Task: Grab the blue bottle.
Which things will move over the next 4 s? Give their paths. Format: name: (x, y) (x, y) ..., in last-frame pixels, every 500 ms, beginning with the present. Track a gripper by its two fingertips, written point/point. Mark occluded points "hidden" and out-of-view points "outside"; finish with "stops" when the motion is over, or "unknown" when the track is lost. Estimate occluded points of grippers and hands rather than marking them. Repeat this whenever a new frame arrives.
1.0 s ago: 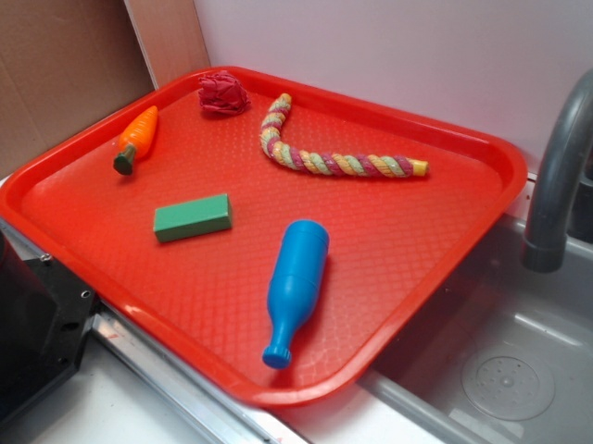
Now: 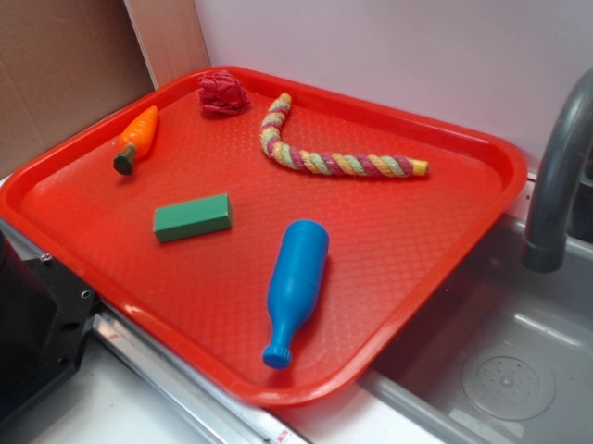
blue plastic bottle: (296, 286) (296, 286) (296, 286) (296, 286) (296, 286) (296, 286) (299, 286) (290, 273) (269, 253)
robot's right gripper: outside (248, 57)/(326, 73) (260, 122)/(334, 159) (225, 151)/(300, 178) (233, 298)/(306, 340) (268, 263)/(348, 294) (249, 308)/(324, 345) (256, 333)/(311, 365) (222, 284)/(267, 313)

